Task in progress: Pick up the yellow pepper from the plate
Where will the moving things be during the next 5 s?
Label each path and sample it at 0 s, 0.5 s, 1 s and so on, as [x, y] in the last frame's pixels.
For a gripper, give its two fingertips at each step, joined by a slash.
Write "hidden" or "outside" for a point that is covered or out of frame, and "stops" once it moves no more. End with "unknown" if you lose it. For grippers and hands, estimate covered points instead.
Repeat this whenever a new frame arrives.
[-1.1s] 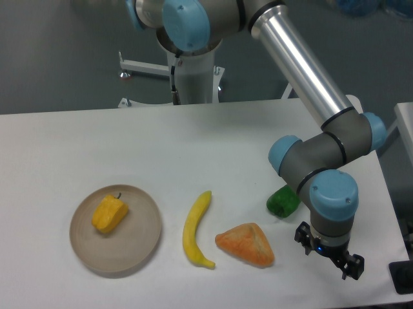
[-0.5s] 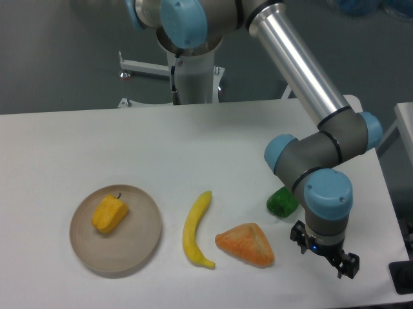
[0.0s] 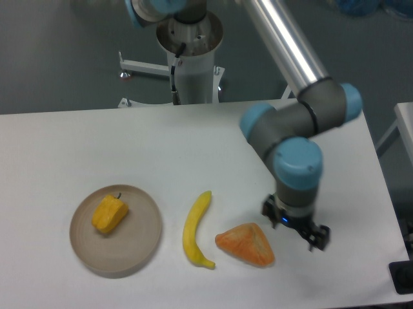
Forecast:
yellow bell pepper: [110, 214] [110, 214] [110, 214] [110, 214] [110, 214] [110, 214] [105, 215] [114, 218] [173, 213] [236, 202] [254, 200]
gripper: [313, 248]/[280, 228] [229, 212]/[196, 196] [158, 204]/[125, 190] [135, 208]/[104, 195] [128, 211]/[98, 196] [123, 212]/[94, 196] [115, 211]/[103, 204] [121, 215]/[110, 208] [193, 212]/[181, 205] [251, 200]/[238, 193] [264, 199]/[252, 192]

